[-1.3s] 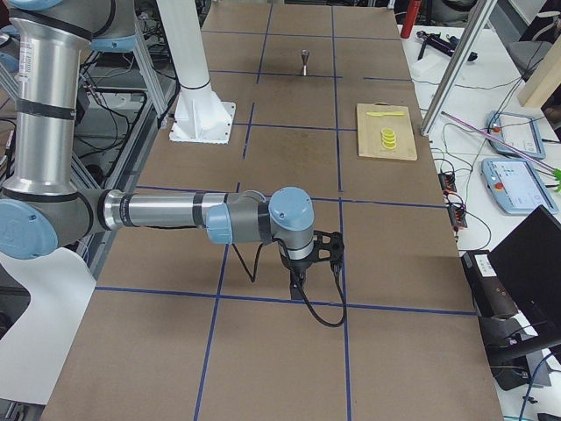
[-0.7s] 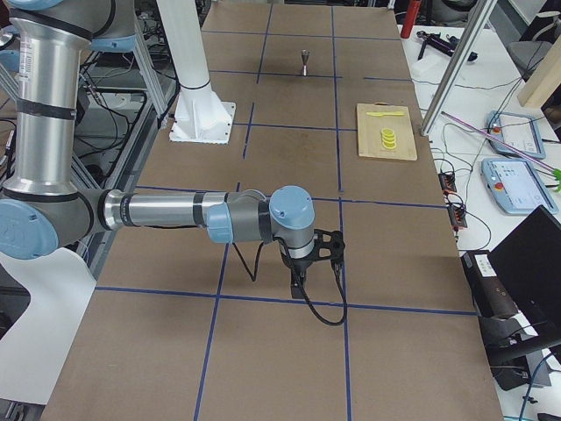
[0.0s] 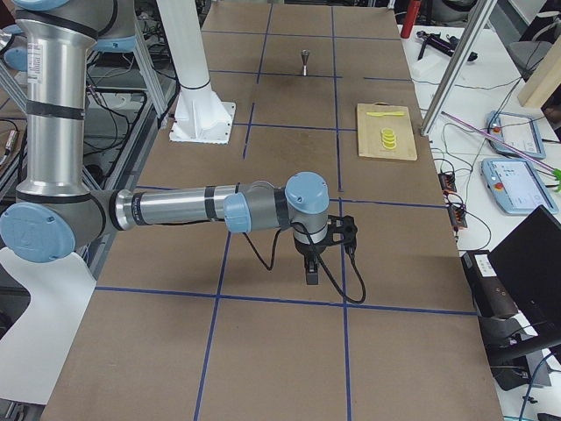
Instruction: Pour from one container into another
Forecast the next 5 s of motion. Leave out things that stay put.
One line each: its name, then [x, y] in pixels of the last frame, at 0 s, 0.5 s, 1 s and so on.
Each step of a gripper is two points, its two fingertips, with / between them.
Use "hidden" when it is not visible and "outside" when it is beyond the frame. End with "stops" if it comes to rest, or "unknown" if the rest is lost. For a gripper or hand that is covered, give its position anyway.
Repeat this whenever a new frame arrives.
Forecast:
robot's left gripper: outside/[319, 4] [311, 18]/[310, 23] [299, 36]/[299, 42] [288, 47]/[289, 54] [289, 49]/[289, 58] [295, 60]/[296, 69] [299, 60]/[301, 70] [301, 65]/[304, 75] [304, 63]/[306, 72] stops
robot's right gripper: [312, 250]/[313, 280] [312, 246]/[312, 276] [314, 241]/[314, 271] [315, 236]/[316, 266] [316, 230]/[316, 259] [313, 201]/[313, 229] [309, 176]/[305, 201] [305, 166]/[299, 190] [302, 163]/[296, 186] stops

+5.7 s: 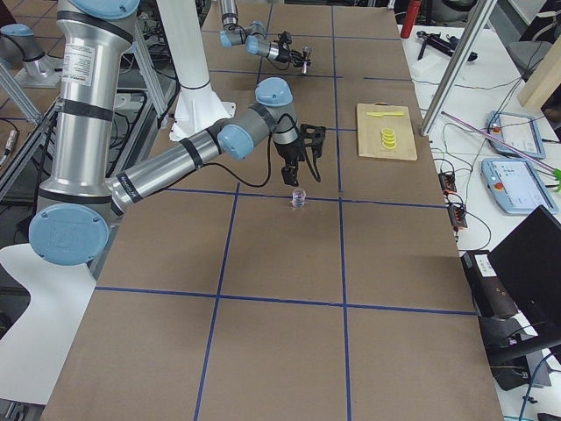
steel jigger: [306, 60] [309, 56] [311, 51] [314, 49] [316, 50] [317, 51] [318, 52] [319, 53] stops
robot's left gripper: [308, 66]/[309, 68] [314, 58]/[315, 60] [317, 56]/[317, 58] [318, 54]/[318, 56] [320, 55]/[320, 57] [320, 59]/[319, 62] [321, 59]/[320, 62] [322, 59]/[321, 61] stops
robot's right gripper: [302, 162]/[296, 185] [299, 160]/[294, 182] [291, 156]/[287, 177] [287, 155]/[284, 175] [287, 158]/[284, 177] [285, 165]/[284, 185] [285, 176]/[284, 195] [285, 184]/[286, 203] [287, 185]/[288, 203] [290, 185]/[292, 202] [294, 187]/[295, 204]

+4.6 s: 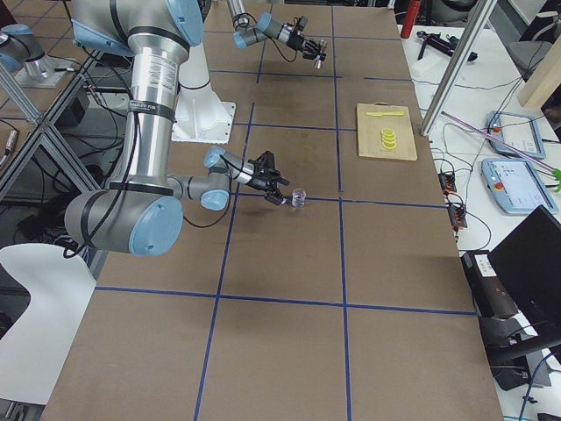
robot's right gripper: [291, 186]/[293, 202] [294, 190]/[296, 207] [299, 187]/[302, 204] [300, 186]/[303, 203] [301, 187]/[304, 204] [302, 189]/[305, 206] [303, 190]/[306, 206] [304, 190]/[306, 207] [304, 191]/[306, 207] [304, 192]/[306, 207] [306, 195]/[308, 204]

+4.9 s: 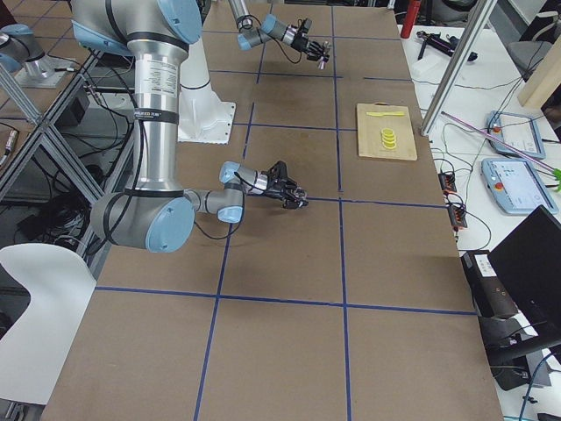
steel jigger: [323, 55] [322, 65] [321, 75] [319, 84] [316, 95] [313, 105] [310, 109] [310, 111] stops
small clear glass cup: [299, 197] [306, 185] [313, 172] [320, 160] [327, 132] [332, 110] [332, 107] [326, 106] [320, 104] stops
robot's left gripper: [327, 62]/[327, 64] [327, 63]/[327, 65] [326, 79]/[325, 81] [323, 91]/[321, 94] [320, 102]/[317, 105] [316, 112]/[314, 115] [314, 119]/[311, 121] [313, 121]/[310, 124] stops
robot's right gripper: [306, 195]/[307, 204] [311, 191]/[313, 201] [316, 179]/[320, 188] [323, 157]/[329, 164] [331, 132]/[338, 137] [336, 109]/[343, 112] [334, 108]/[341, 110] [327, 108]/[333, 109] [323, 104]/[329, 105] stops

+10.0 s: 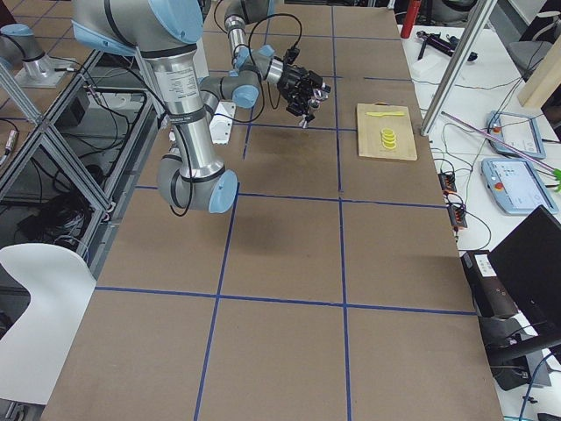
steel jigger: [309, 114] [310, 109] [311, 104] [311, 99] [317, 85] [323, 72] [329, 58] [326, 49] [321, 47] [314, 53] [307, 59]
small clear glass cup: [321, 93] [322, 93] [324, 93] [325, 93] [322, 110] [319, 128] [316, 146] [313, 167] [312, 178] stops
robot's left gripper: [312, 122]/[309, 124] [312, 121]/[309, 123] [312, 116]/[309, 118] [314, 107]/[311, 108] [324, 89]/[321, 91] [331, 73]/[330, 74] [333, 55]/[333, 57] [328, 48]/[329, 50] [319, 55]/[319, 57] [310, 64]/[310, 66] [308, 66]/[308, 69]
robot's right gripper: [325, 97]/[330, 91] [325, 93]/[330, 90] [328, 89]/[332, 90] [331, 92]/[334, 96] [332, 111]/[333, 119] [325, 139]/[325, 147] [322, 159]/[322, 168] [320, 176]/[320, 186] stops

